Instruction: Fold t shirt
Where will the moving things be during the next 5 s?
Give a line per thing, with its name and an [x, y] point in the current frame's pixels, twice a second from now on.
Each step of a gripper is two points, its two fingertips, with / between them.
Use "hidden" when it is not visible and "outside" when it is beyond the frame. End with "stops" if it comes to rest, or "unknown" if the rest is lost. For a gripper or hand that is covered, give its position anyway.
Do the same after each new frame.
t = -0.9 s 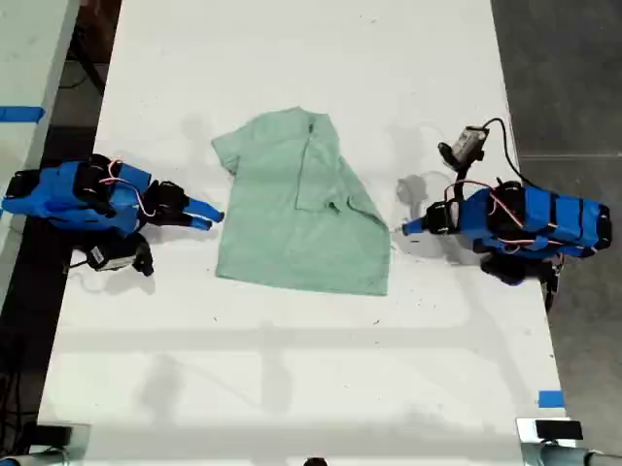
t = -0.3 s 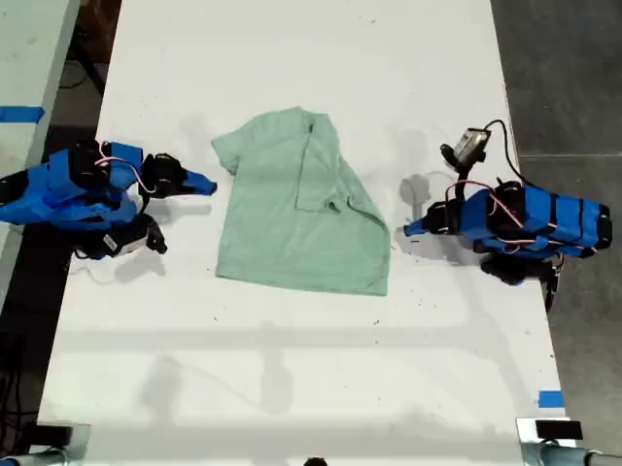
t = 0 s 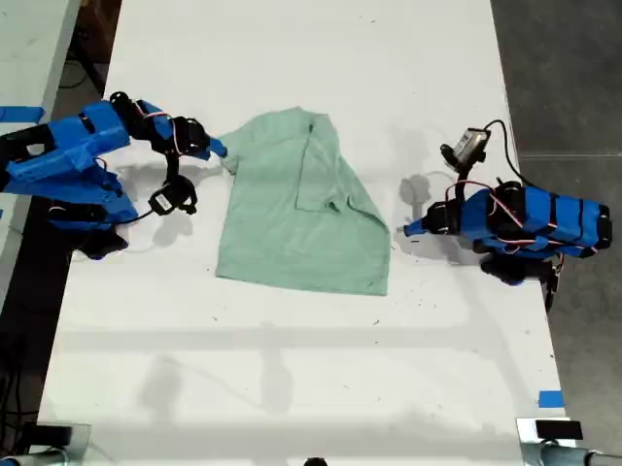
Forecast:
robot's left gripper: [219, 150]/[227, 148] [224, 140]/[234, 139] [228, 140]/[228, 140] [289, 154]/[290, 154] [280, 142]/[280, 142] [217, 180]/[217, 180] [219, 203]/[219, 202] stops

